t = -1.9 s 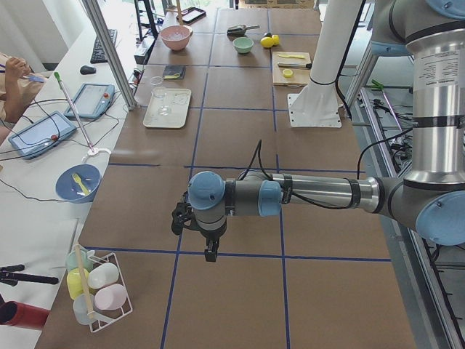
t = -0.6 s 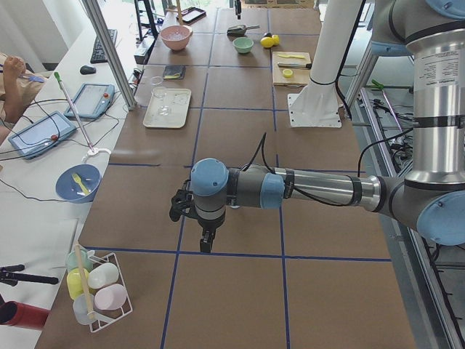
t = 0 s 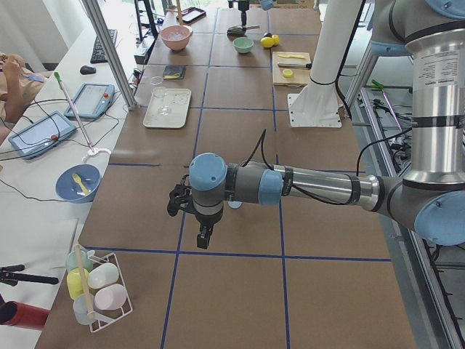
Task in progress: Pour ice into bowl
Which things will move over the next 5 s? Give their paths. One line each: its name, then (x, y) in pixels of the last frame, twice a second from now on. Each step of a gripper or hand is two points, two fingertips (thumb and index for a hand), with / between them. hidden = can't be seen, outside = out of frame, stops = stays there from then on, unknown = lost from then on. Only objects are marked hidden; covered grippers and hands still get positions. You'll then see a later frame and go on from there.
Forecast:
green bowl: (243, 45) (243, 45) (243, 45) (243, 46) (243, 46) (241, 64) (238, 85) (236, 102) (236, 109) (236, 116) (236, 116)
person's hand: (15, 62)/(9, 59) (18, 64)/(14, 59) (21, 65)/(18, 60) (22, 65)/(19, 60) (23, 65)/(20, 60) (23, 65)/(21, 59) (24, 65)/(21, 59) (24, 65)/(21, 59) stops
robot's left gripper: (206, 243)/(214, 218) (205, 242)/(213, 216) (206, 243)/(214, 217) (207, 243)/(214, 218) (207, 243)/(214, 217) (204, 239)/(213, 214) (204, 234)/(213, 209) (198, 221)/(211, 198) (197, 202)/(212, 181) (203, 200)/(215, 180) (220, 196)/(231, 177)
robot's right gripper: (245, 29)/(244, 24) (246, 34)/(245, 29) (244, 40)/(245, 34) (244, 43)/(245, 38) (244, 41)/(244, 41) (238, 43)/(238, 43) (238, 73)/(238, 72) (242, 106)/(243, 105) (241, 111)/(243, 109) (229, 89)/(237, 86) (221, 74)/(230, 72)

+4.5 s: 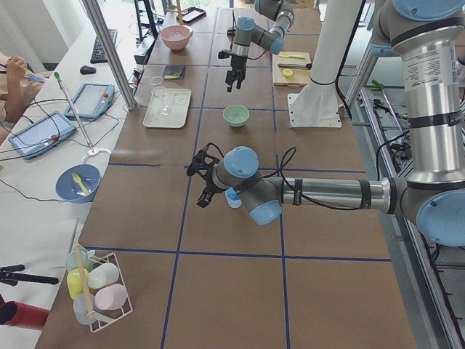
robot's left gripper: (201, 200)/(213, 180) (220, 196)/(230, 177) (222, 196)/(230, 177) (234, 204)/(238, 184) (244, 207)/(247, 188) (248, 206)/(252, 187) (247, 208)/(251, 191) (240, 208)/(243, 190) (232, 211)/(235, 193) (230, 205)/(232, 188) (228, 206)/(230, 189)
robot's right gripper: (230, 92)/(238, 89) (221, 74)/(230, 72) stops

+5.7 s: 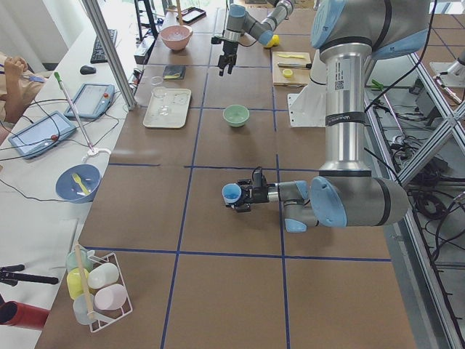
light blue cup: (232, 194) (227, 172) (221, 149) (223, 132) (227, 116) (230, 110) (233, 112) (234, 110) (234, 108) stops
robot's left gripper: (226, 205)/(228, 188) (220, 198)/(222, 186) (214, 160)/(218, 150) (213, 129)/(218, 123) (219, 111)/(224, 109) (222, 107)/(226, 111) (227, 106)/(229, 116) (229, 99)/(230, 112) stops

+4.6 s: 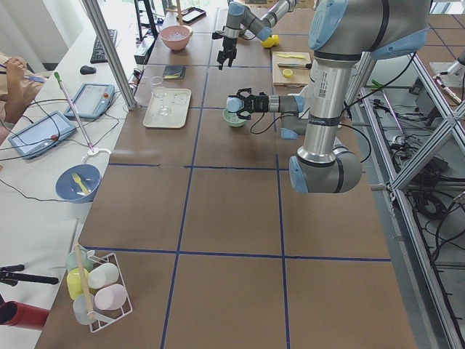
light blue cup: (235, 105) (235, 106) (235, 107) (235, 108) (233, 106) (231, 104) (216, 99) (186, 93) (184, 114) (186, 142) (195, 174)
robot's left gripper: (228, 98)/(229, 111) (228, 98)/(228, 111) (229, 102)/(230, 114) (230, 102)/(231, 113) (229, 103)/(229, 113) (229, 101)/(229, 111) (211, 88)/(211, 101) (180, 85)/(183, 98) (172, 107)/(180, 112) (178, 145)/(184, 137) (191, 188)/(194, 176)

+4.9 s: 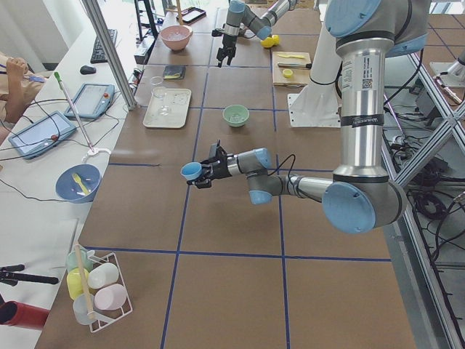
light blue cup: (192, 172) (205, 180) (218, 188) (227, 193) (229, 195) stops
robot's left gripper: (188, 181)/(191, 170) (207, 190)/(208, 178) (218, 199)/(219, 187) (221, 202)/(222, 190) (224, 206)/(225, 194) (231, 211)/(233, 195) (238, 210)/(242, 193) (247, 214)/(255, 198) (255, 223)/(267, 208) (249, 227)/(263, 212) (227, 231)/(242, 217)
robot's right gripper: (220, 66)/(228, 64) (220, 66)/(228, 64) (220, 65)/(228, 63) (221, 65)/(229, 63) (221, 65)/(229, 63) (221, 66)/(229, 64) (221, 66)/(230, 64) (222, 66)/(230, 64) (228, 70)/(236, 68) (246, 83)/(252, 79) (246, 99)/(252, 92)

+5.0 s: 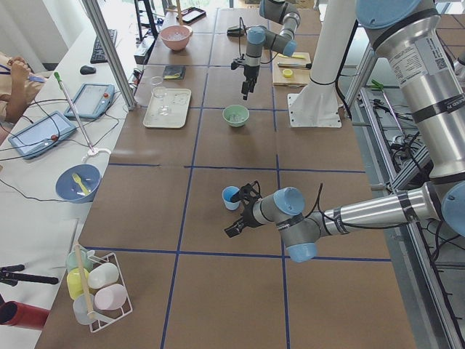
green bowl: (236, 116) (236, 116) (236, 116) (236, 114) (233, 104) (233, 82) (234, 61) (235, 55) (235, 48) stops
robot's left gripper: (226, 231)/(241, 217) (219, 238)/(234, 223) (214, 237)/(230, 222) stops
robot's right gripper: (246, 99)/(252, 92) (241, 110)/(246, 101) (239, 111)/(243, 104) (240, 111)/(241, 110) (238, 102)/(238, 102) (237, 79)/(238, 79) (237, 55)/(237, 54) (235, 43)/(236, 42) stops

